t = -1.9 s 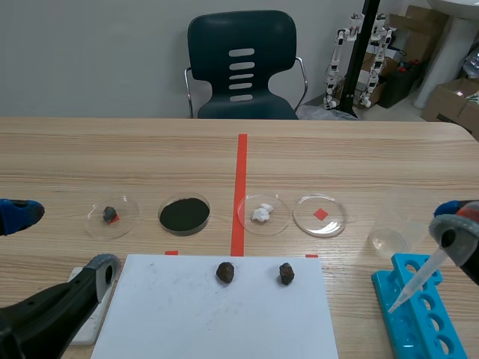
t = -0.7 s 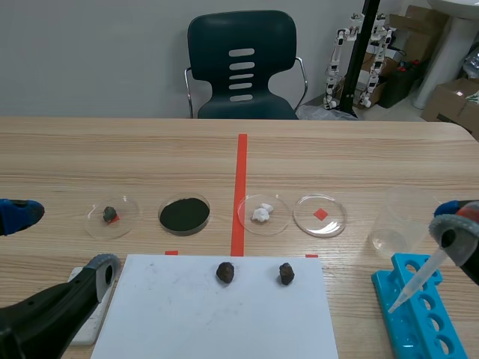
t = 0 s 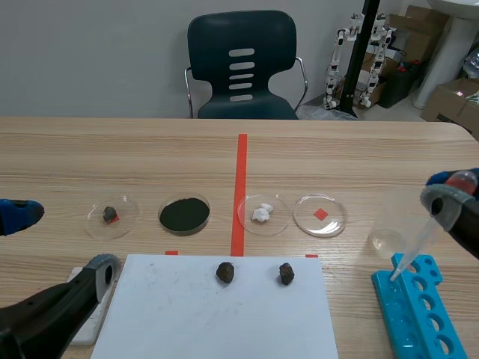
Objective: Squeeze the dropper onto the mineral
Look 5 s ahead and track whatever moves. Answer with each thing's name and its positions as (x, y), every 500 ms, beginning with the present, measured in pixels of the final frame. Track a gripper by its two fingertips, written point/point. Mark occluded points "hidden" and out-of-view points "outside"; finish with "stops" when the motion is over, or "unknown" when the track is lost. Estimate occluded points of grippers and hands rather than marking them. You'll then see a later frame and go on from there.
clear plastic dropper: (433, 221) (379, 174) (324, 160) (269, 146) (263, 162) (265, 174) (264, 171) (266, 169) stops
robot's right gripper: (435, 189)/(440, 182) (377, 144)/(382, 139) (314, 107)/(318, 105) (264, 118)/(269, 116) (256, 135)/(260, 133) (258, 147)/(263, 144) (258, 144)/(262, 141) (263, 140)/(267, 138) stops

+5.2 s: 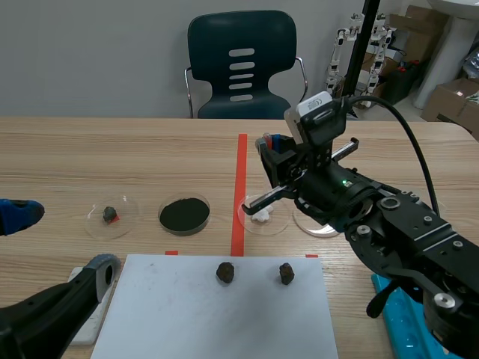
clear plastic dropper: (267, 168) (267, 168) (267, 168) (267, 168) (266, 168) (266, 168) (266, 168) (267, 165) (304, 149) (363, 182) (421, 247)
robot's right gripper: (264, 140)/(265, 139) (264, 140)/(265, 139) (263, 141)/(265, 140) (263, 141)/(265, 140) (263, 141)/(265, 140) (262, 141)/(264, 140) (262, 141)/(263, 140) (262, 141)/(264, 140) (300, 110)/(302, 109) (366, 157)/(368, 155) (430, 215)/(431, 212)

